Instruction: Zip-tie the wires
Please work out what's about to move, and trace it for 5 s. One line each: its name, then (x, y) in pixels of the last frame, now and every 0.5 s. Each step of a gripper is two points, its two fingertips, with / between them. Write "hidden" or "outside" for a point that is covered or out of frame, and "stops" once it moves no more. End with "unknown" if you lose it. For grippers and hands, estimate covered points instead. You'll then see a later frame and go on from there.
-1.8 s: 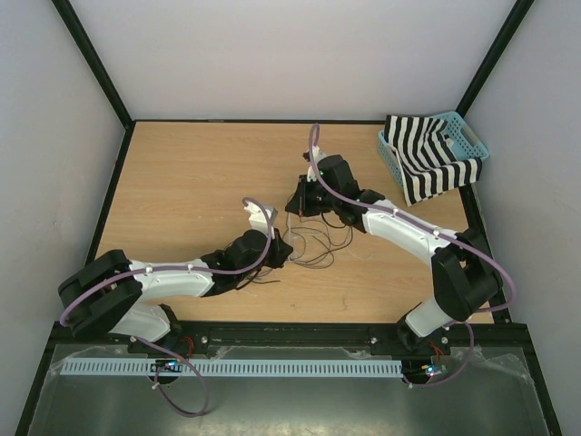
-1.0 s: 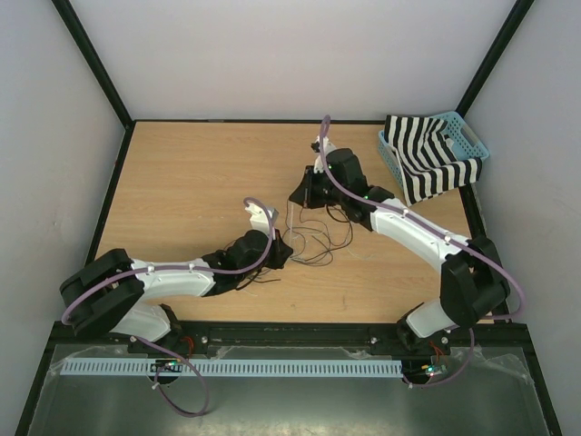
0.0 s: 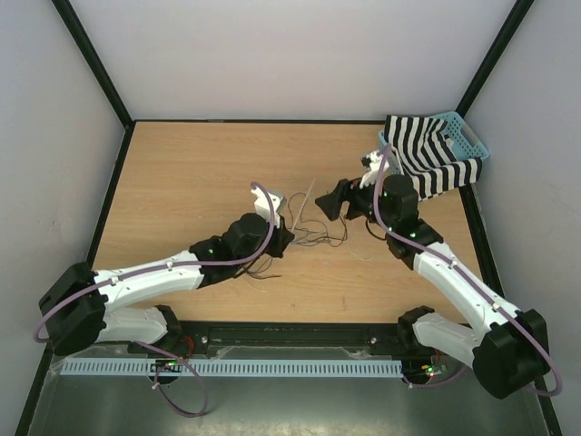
bundle of thin wires: (294, 241) (284, 235) (282, 231) (281, 232) (279, 234) (277, 236) (276, 236) (272, 232) (269, 226) stops
white zip tie: (303, 205) (288, 193) (289, 182) (290, 183) (287, 185) (286, 187) (285, 185) (272, 180) (258, 175) (255, 173) (253, 168)
robot's left gripper: (291, 233)/(292, 234) (280, 220)/(281, 220) (279, 210)/(280, 210) (279, 209)/(280, 210) (274, 212)/(275, 213) (273, 213)/(274, 213) (273, 212)/(274, 213) (265, 207)/(266, 208) (252, 203)/(253, 203) (248, 203)/(249, 203) (245, 199)/(246, 199)
robot's right gripper: (316, 200)/(337, 192) (318, 220)/(337, 204) (319, 232)/(337, 214) (314, 229)/(325, 213) (301, 221)/(309, 203) (289, 215)/(295, 198) (287, 215)/(290, 207) (295, 205)/(295, 205) (310, 204)/(310, 204) (323, 201)/(323, 201) (329, 198)/(329, 198)

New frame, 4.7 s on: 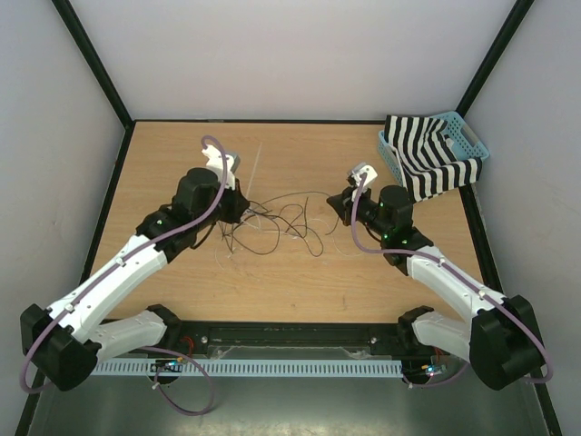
white zip tie: (253, 173) (253, 165) (252, 156) (252, 150) (252, 150) (254, 151) (255, 151) (254, 152) (250, 151) (247, 150) (245, 149)
robot's left gripper: (246, 201)/(247, 202) (245, 192)/(246, 192) (244, 180)/(245, 180) (244, 181)/(246, 181) (245, 181)/(246, 181) (246, 182)/(248, 182) (247, 182)/(248, 182) (247, 182)/(248, 182) (244, 181)/(245, 182) (242, 181)/(243, 181) (238, 180)/(239, 181)
robot's right gripper: (329, 198)/(329, 198) (329, 199)/(329, 199) (327, 201)/(327, 201) (320, 205)/(329, 199) (296, 211)/(305, 202) (277, 229)/(281, 224) (270, 226)/(276, 220) (276, 220)/(276, 220) (304, 225)/(304, 225) (316, 226)/(316, 226) (327, 222)/(327, 222)

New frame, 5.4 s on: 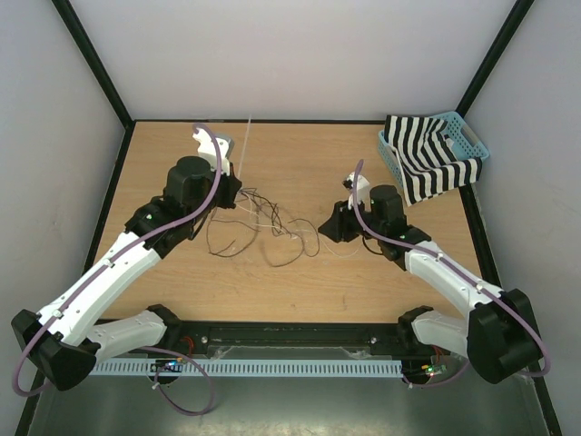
robot's right gripper: (319, 229)/(326, 225) (300, 214)/(307, 208) (268, 214)/(272, 207) (264, 207)/(267, 201) (260, 220)/(264, 212) (257, 217)/(262, 206) (255, 210)/(255, 209) (266, 223)/(266, 223) (276, 225)/(276, 225) (289, 231)/(289, 231) (304, 232)/(304, 232)

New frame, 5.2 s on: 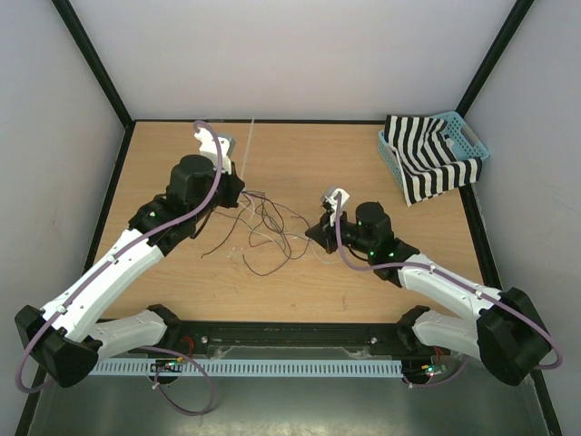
robot's right gripper: (307, 231)/(307, 231) (307, 228)/(315, 220) (269, 257)/(274, 240) (232, 246)/(237, 228) (226, 230)/(234, 214) (226, 219)/(233, 206) (230, 216)/(230, 216) (232, 237)/(232, 237) (234, 257)/(234, 257) (238, 264)/(242, 253) (261, 264)/(267, 249)

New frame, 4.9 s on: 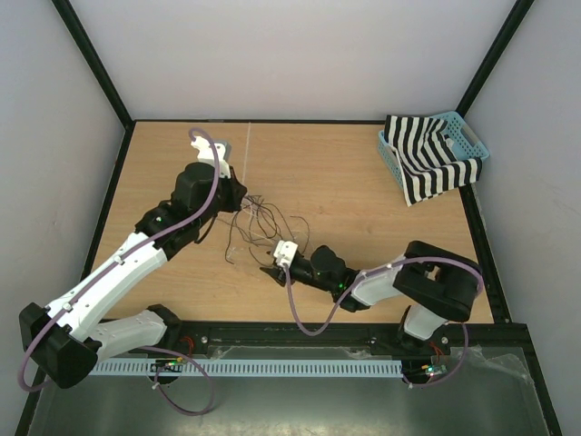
white zip tie: (246, 159) (248, 160) (251, 161) (253, 162) (253, 162) (245, 160) (237, 158) (234, 157) (230, 157) stops
robot's left gripper: (243, 188)/(244, 188) (245, 189)/(246, 189) (247, 190)/(248, 190) (248, 191)/(249, 191) (249, 191)/(250, 191) (239, 188)/(241, 188) (235, 187)/(236, 187) (232, 186)/(233, 186) stops
robot's right gripper: (260, 267)/(266, 253) (265, 249)/(273, 235) (289, 228)/(298, 215) (277, 215)/(284, 203) (265, 217)/(268, 209) (279, 215)/(279, 215) (303, 215)/(303, 215) (315, 217)/(315, 217) (320, 220)/(320, 220) (330, 219)/(330, 219) (332, 219)/(332, 219)

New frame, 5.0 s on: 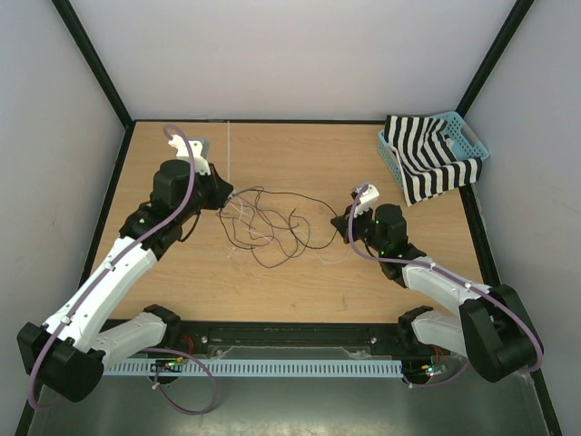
bundle of thin wires: (270, 226) (268, 226) (267, 228) (261, 230) stops
robot's left gripper: (229, 185)/(230, 185) (230, 186)/(231, 186) (231, 187)/(232, 187) (232, 187)/(233, 187) (232, 188)/(233, 189) stops
robot's right gripper: (332, 219)/(332, 219) (318, 223)/(324, 219) (327, 209)/(345, 198) (280, 238)/(287, 223) (244, 242)/(246, 233) (230, 245)/(234, 231) (224, 229)/(232, 215) (222, 221)/(229, 210) (223, 217)/(223, 217) (232, 239)/(232, 239) (234, 250)/(234, 250)

